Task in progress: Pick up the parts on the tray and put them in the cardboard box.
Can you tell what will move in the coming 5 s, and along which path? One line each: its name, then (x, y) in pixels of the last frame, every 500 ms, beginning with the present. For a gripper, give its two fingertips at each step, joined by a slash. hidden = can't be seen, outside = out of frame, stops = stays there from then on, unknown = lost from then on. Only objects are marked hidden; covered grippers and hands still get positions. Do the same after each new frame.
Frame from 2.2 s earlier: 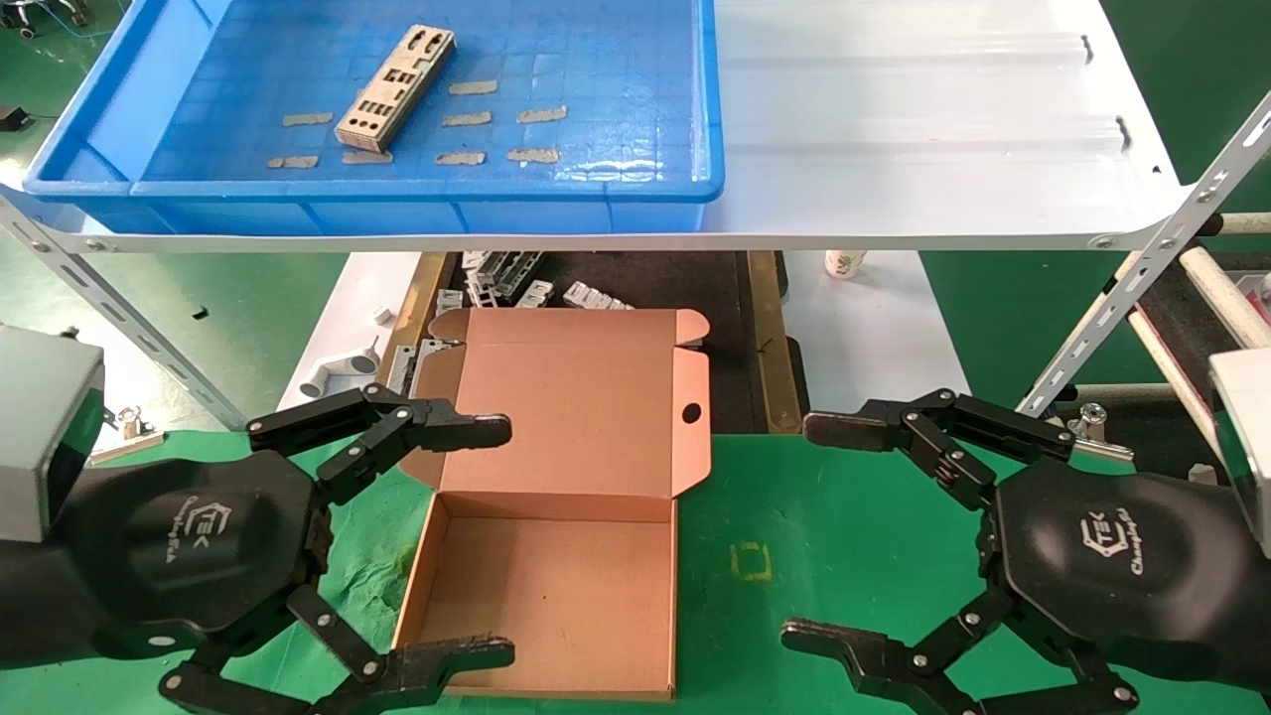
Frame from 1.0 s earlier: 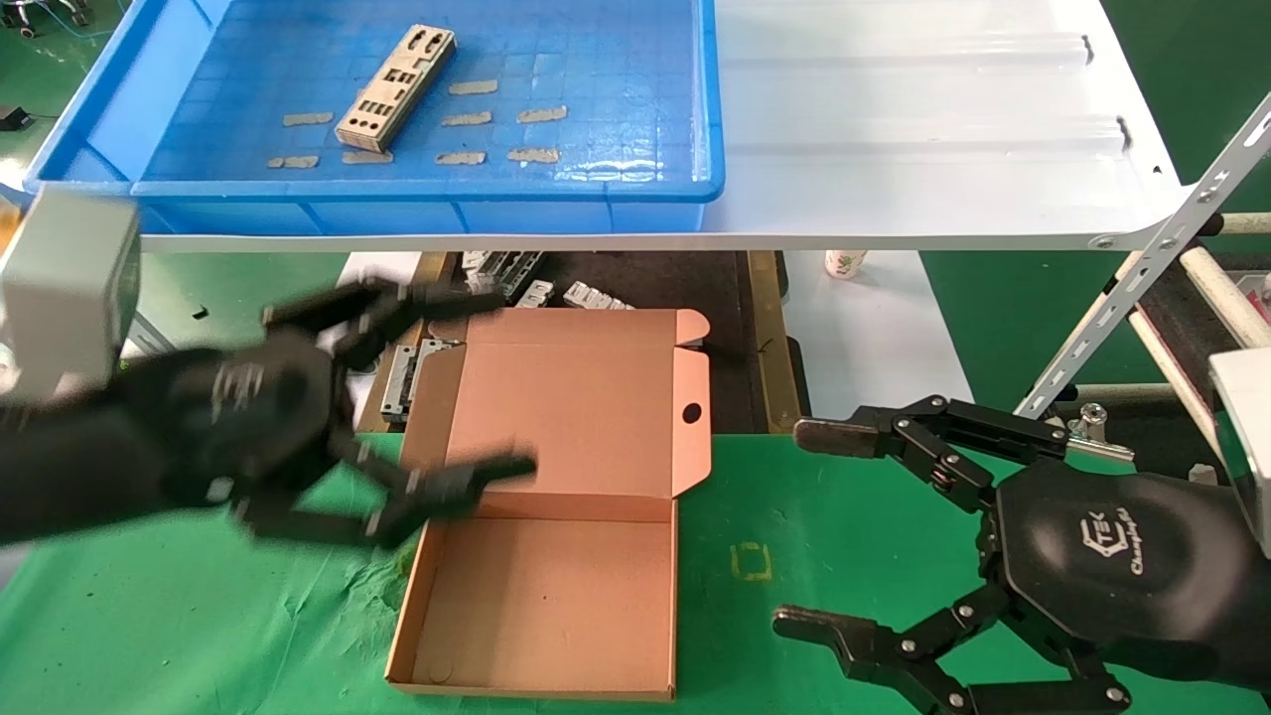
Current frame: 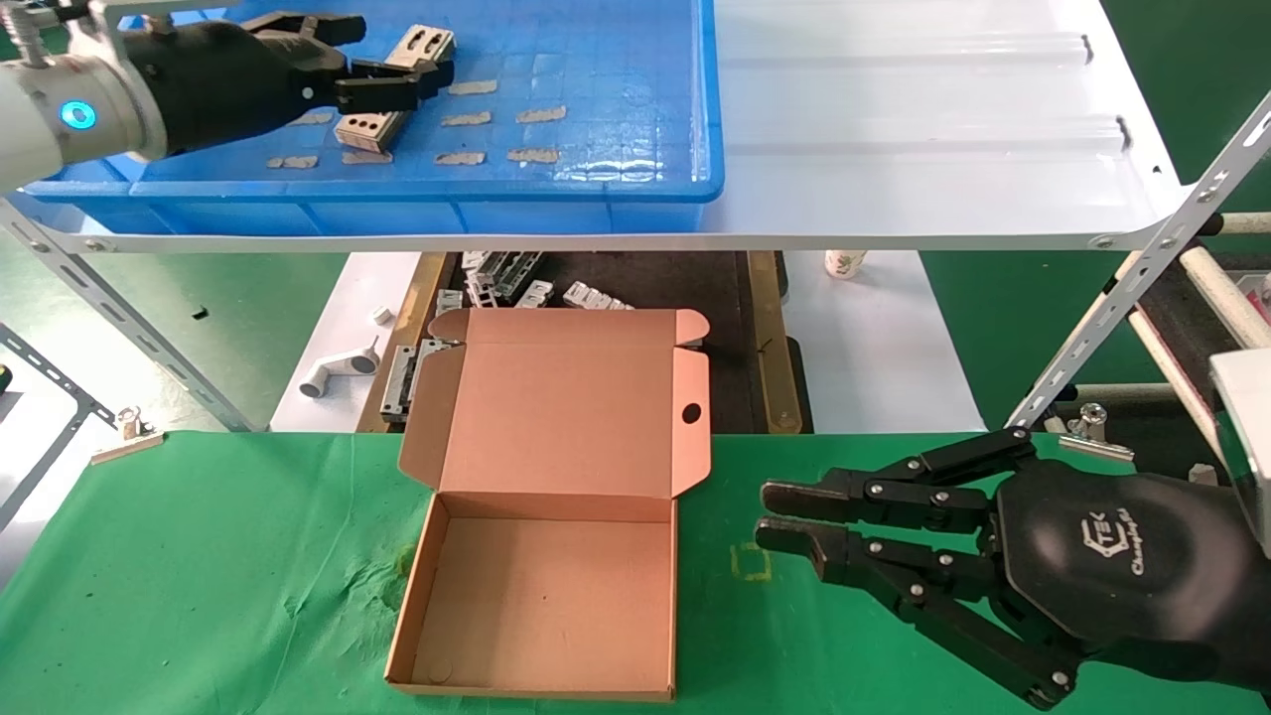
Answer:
silver metal I/O shield plate: (395, 81) (395, 81) (395, 81) (395, 81) (392, 72) (388, 63) (378, 31) (380, 39) (386, 57) (391, 76) (391, 77)
silver metal I/O shield plate: (395, 87) (395, 87) (395, 87) (395, 87) (392, 79) (388, 70) (379, 41) (382, 48) (388, 66) (393, 83) (393, 83)
left gripper: (363, 28)/(451, 71) (356, 41)/(443, 75) (353, 52)/(441, 74) (366, 56)/(437, 73) (377, 54)/(430, 70) (379, 47)/(427, 63) (368, 17)/(416, 31) (369, 22)/(418, 36) (373, 38)/(423, 52) (377, 54)/(429, 67) (367, 54)/(437, 71)

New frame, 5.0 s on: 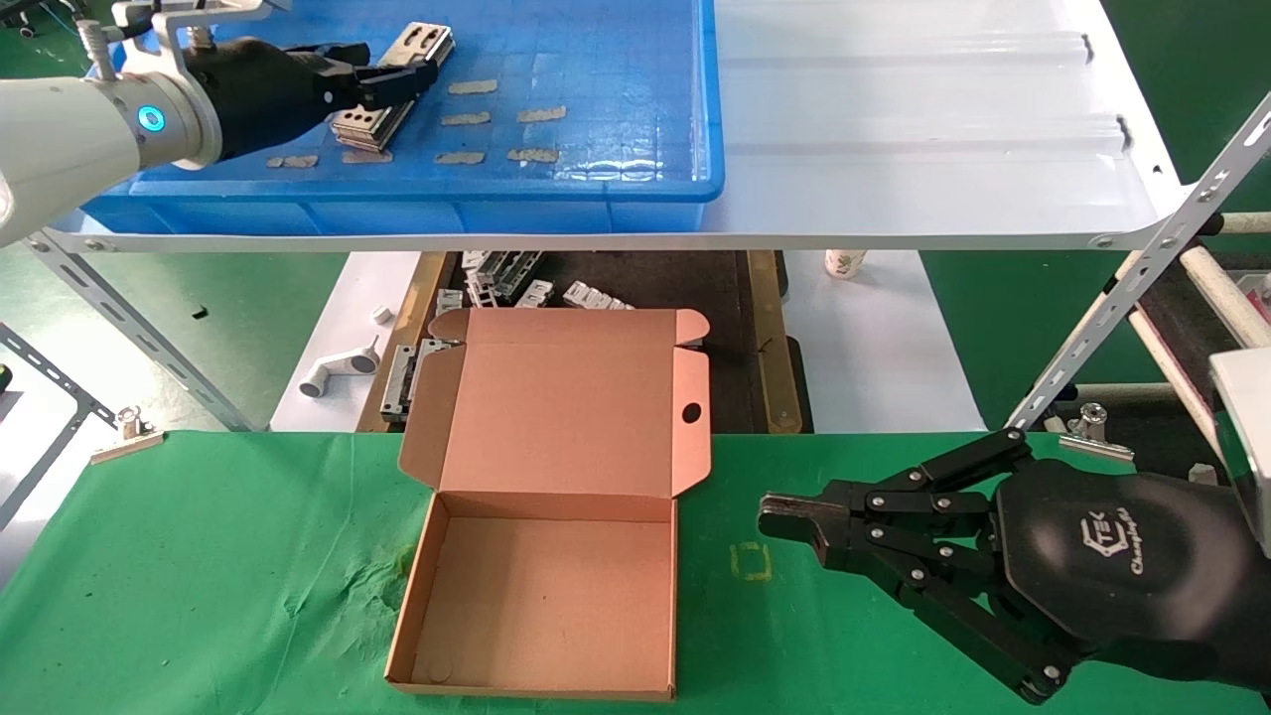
silver metal I/O shield plate: (391, 77) (391, 74) (391, 71) (388, 28) (469, 80) (509, 284) (531, 414) (554, 544) (559, 563) stops
left gripper: (367, 54)/(437, 71) (374, 50)/(432, 66) (381, 46)/(427, 60) (382, 1)/(426, 20) (474, 47)/(501, 93) (538, 244)/(540, 315) (560, 379)/(560, 443) (582, 515)/(580, 570) (585, 534)/(584, 588) (574, 501)/(574, 587) (572, 458)/(583, 574)

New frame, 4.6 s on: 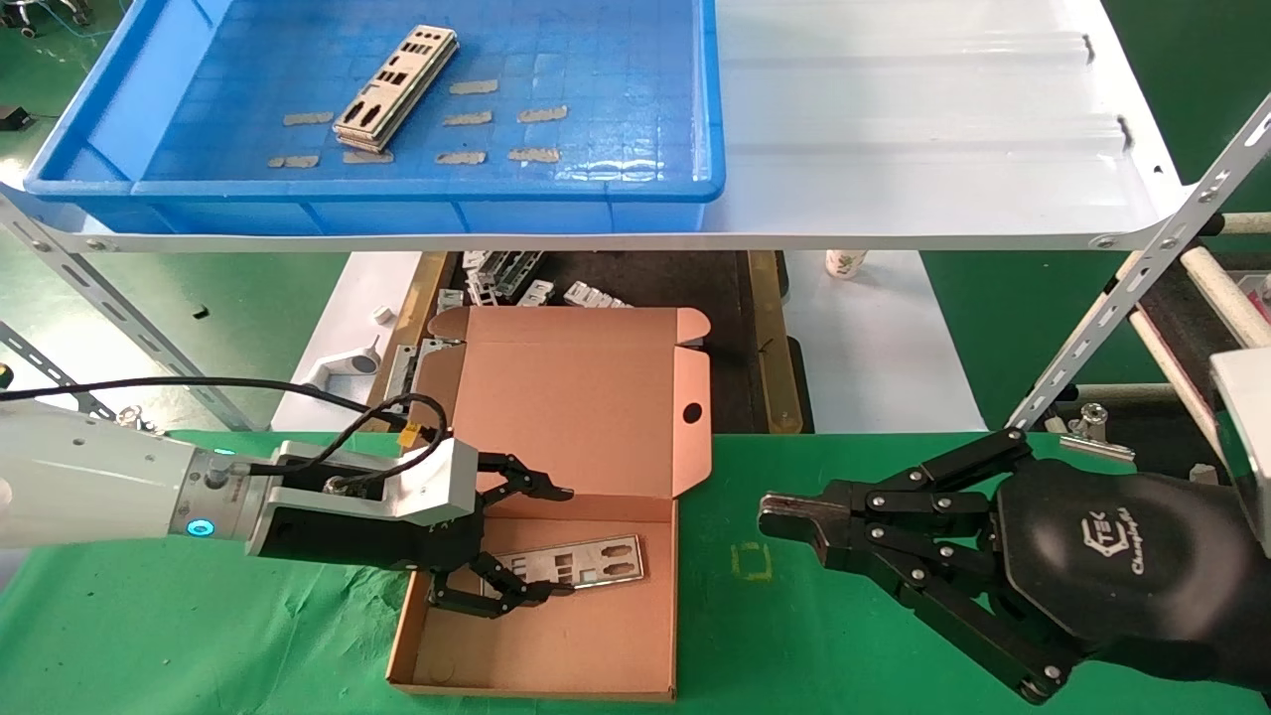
left gripper: (572, 495)/(572, 588) (572, 449)/(586, 570) (550, 432)/(564, 582) (529, 416)/(541, 593) (513, 421)/(519, 633) (507, 432)/(508, 664) (508, 430)/(511, 656) stops
right gripper: (761, 506)/(759, 520) (763, 493)/(757, 532) (779, 465)/(767, 573) (796, 438)/(777, 613) (803, 427)/(781, 632) stops

